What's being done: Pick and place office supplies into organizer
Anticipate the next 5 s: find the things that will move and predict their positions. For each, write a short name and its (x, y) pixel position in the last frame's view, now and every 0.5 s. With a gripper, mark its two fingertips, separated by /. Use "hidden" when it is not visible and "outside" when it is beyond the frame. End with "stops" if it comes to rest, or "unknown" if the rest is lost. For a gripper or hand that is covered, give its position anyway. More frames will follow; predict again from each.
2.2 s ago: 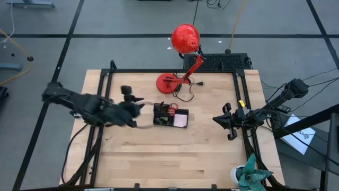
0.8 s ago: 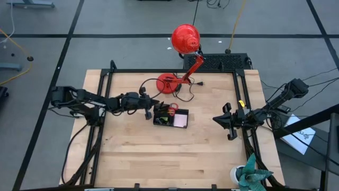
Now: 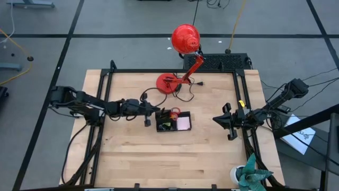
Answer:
robot's left gripper: (160, 110)/(160, 110) (157, 111)/(157, 111) (157, 134)/(157, 134) (158, 134)/(158, 134) (158, 131)/(158, 131) (158, 136)/(158, 136) (157, 131)/(157, 131) (139, 113)/(139, 113) (138, 114)/(138, 114) (137, 112)/(137, 112) (133, 111)/(133, 111)
robot's right gripper: (213, 120)/(213, 120) (212, 120)/(212, 120) (212, 120)/(212, 120) (212, 120)/(212, 120) (212, 120)/(212, 120) (211, 122)/(211, 122) (210, 114)/(210, 114) (216, 112)/(216, 112) (215, 111)/(215, 111) (217, 110)/(217, 110) (218, 111)/(218, 111)

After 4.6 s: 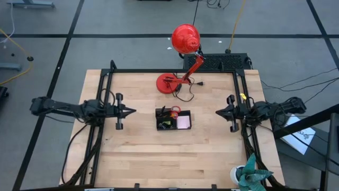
robot's left gripper: (136, 110)/(136, 111) (133, 111)/(133, 111) (133, 115)/(133, 115) (133, 119)/(133, 119) stops

